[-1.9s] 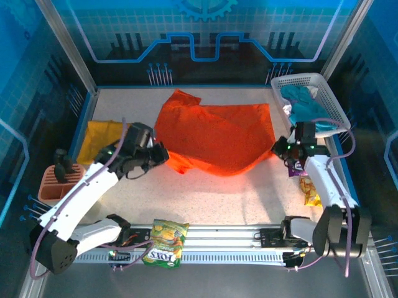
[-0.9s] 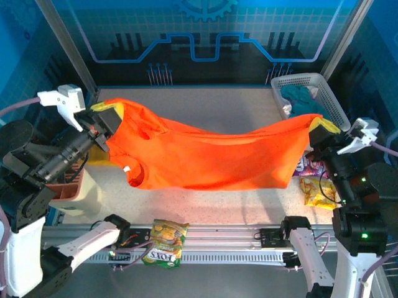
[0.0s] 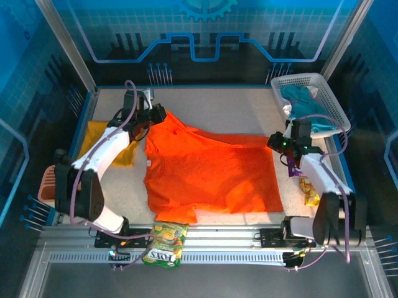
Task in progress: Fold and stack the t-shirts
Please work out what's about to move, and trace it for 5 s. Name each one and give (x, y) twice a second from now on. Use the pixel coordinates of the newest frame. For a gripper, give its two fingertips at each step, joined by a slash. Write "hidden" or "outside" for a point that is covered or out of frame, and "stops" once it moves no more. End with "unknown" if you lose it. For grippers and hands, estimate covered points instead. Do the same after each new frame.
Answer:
robot's left gripper: (164, 112)/(164, 112) (165, 105)/(166, 105) (162, 123)/(163, 123) (159, 144)/(159, 144) (159, 155)/(160, 155) (157, 164)/(157, 163) (148, 174)/(155, 168) (145, 153)/(154, 147) (158, 149)/(167, 144) (150, 145)/(158, 139) (163, 145)/(173, 140)
robot's right gripper: (270, 140)/(270, 140) (267, 128)/(267, 128) (267, 141)/(267, 141) (270, 150)/(270, 150) (271, 154)/(271, 154) (270, 161)/(270, 161) (269, 163)/(273, 166) (258, 147)/(275, 151) (252, 150)/(268, 155) (256, 150)/(271, 154) (252, 150)/(268, 154)

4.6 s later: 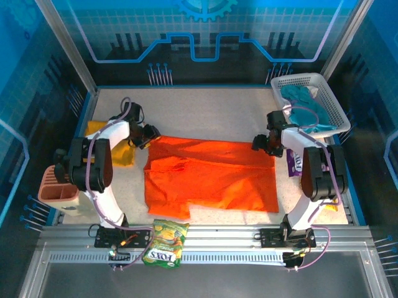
orange t-shirt: (210, 176) (210, 176) (208, 168) (210, 159) (212, 156) stops
robot's left gripper: (150, 144)/(158, 138) (163, 151)/(175, 145) (164, 150)/(177, 144) (168, 142)/(180, 136) (170, 137)/(181, 131) (161, 139)/(173, 133) (156, 133)/(169, 126) (152, 177)/(165, 171) (151, 198)/(163, 191) (158, 192)/(167, 186) (155, 194)/(167, 187)
robot's right gripper: (256, 148)/(271, 153) (250, 153)/(266, 157) (244, 146)/(260, 151) (244, 136)/(259, 141) (247, 126)/(261, 131) (248, 129)/(262, 134) (248, 122)/(267, 128) (252, 149)/(272, 156) (257, 167)/(273, 173) (266, 176)/(281, 184) (268, 181)/(280, 187)

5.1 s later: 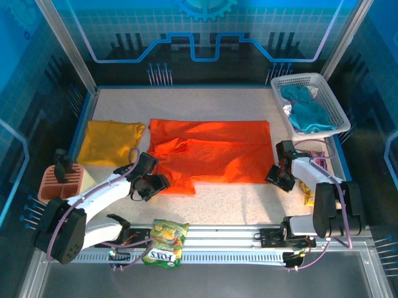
robot's left gripper: (156, 194)/(167, 187) (160, 188)/(162, 187) (161, 187)/(162, 187) (166, 158)/(166, 158) (159, 165)/(168, 158) (166, 168)/(172, 162) (173, 159)/(179, 153) (172, 160)/(179, 153) (181, 162)/(188, 153) (182, 158)/(185, 154) (176, 153)/(176, 153)
robot's right gripper: (270, 182)/(280, 187) (274, 182)/(275, 183) (270, 177)/(270, 177) (267, 168)/(267, 168) (266, 166)/(266, 166) (266, 167)/(266, 167) (266, 167)/(266, 167) (266, 167)/(266, 167) (266, 167)/(266, 167) (266, 167)/(266, 167) (271, 168)/(271, 168)

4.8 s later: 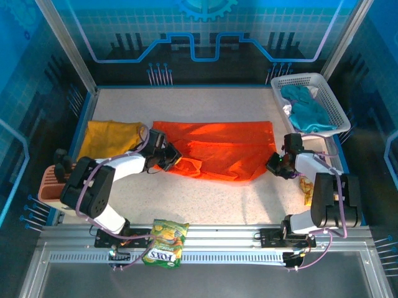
orange t-shirt: (213, 150) (214, 148) (214, 148) (215, 146) (214, 145) (213, 144) (213, 143) stops
robot's left gripper: (180, 157)/(181, 157) (170, 154)/(170, 153) (162, 160)/(162, 160) (162, 155)/(163, 154) (163, 145)/(163, 145) (164, 141)/(164, 141) (165, 136)/(166, 136) (166, 132)/(166, 131) (164, 130)/(165, 130) (156, 130)/(164, 128) (161, 132)/(175, 127)
robot's right gripper: (269, 169)/(269, 169) (271, 171)/(271, 171) (276, 175)/(276, 175) (275, 169)/(275, 169) (274, 156)/(274, 156) (270, 148)/(270, 148) (268, 147)/(268, 148) (267, 146)/(268, 147) (259, 140)/(273, 150) (257, 136)/(274, 147) (248, 135)/(264, 144)

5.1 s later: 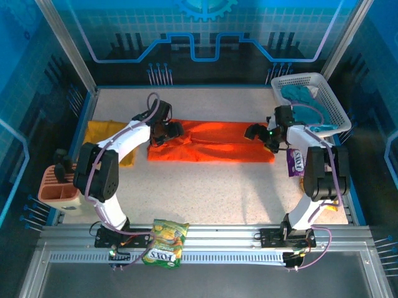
orange t-shirt: (211, 141) (212, 141) (213, 140) (213, 140) (211, 141) (212, 149) (212, 155) (212, 159) (214, 159) (218, 152) (222, 144)
robot's left gripper: (166, 139)/(179, 133) (156, 149)/(168, 143) (156, 135)/(169, 130) (167, 146)/(181, 141) (172, 134)/(186, 129) (192, 126)/(204, 122) (201, 124)/(213, 119) (184, 113)/(199, 109) (167, 155)/(183, 151) (165, 170)/(180, 165) (167, 173)/(182, 168)
robot's right gripper: (247, 137)/(263, 147) (250, 142)/(264, 154) (252, 128)/(269, 137) (248, 134)/(267, 140) (242, 143)/(261, 148) (220, 172)/(241, 174) (202, 178)/(222, 183) (213, 143)/(235, 145) (201, 135)/(221, 134) (206, 126)/(225, 127) (212, 113)/(230, 118)

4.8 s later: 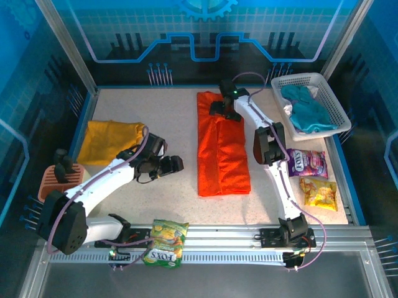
orange t-shirt: (222, 145) (221, 143) (221, 143) (221, 143) (221, 143) (221, 143) (221, 146) (222, 148) (221, 143) (220, 137) (219, 131)
robot's left gripper: (165, 173)/(181, 168) (175, 177)/(189, 174) (192, 189)/(202, 187) (197, 192)/(205, 190) (200, 190)/(206, 189) (202, 190)/(204, 189) (198, 198)/(198, 198) (199, 194)/(199, 194) (201, 164)/(201, 164) (200, 142)/(201, 142) (199, 132)/(200, 132)
robot's right gripper: (213, 115)/(231, 119) (217, 114)/(236, 118) (240, 157)/(255, 160) (246, 184)/(257, 188) (244, 184)/(249, 186) (245, 187)/(245, 187) (248, 196)/(248, 196) (249, 192)/(249, 192) (244, 165)/(244, 165) (244, 146)/(244, 146) (243, 138)/(243, 138)

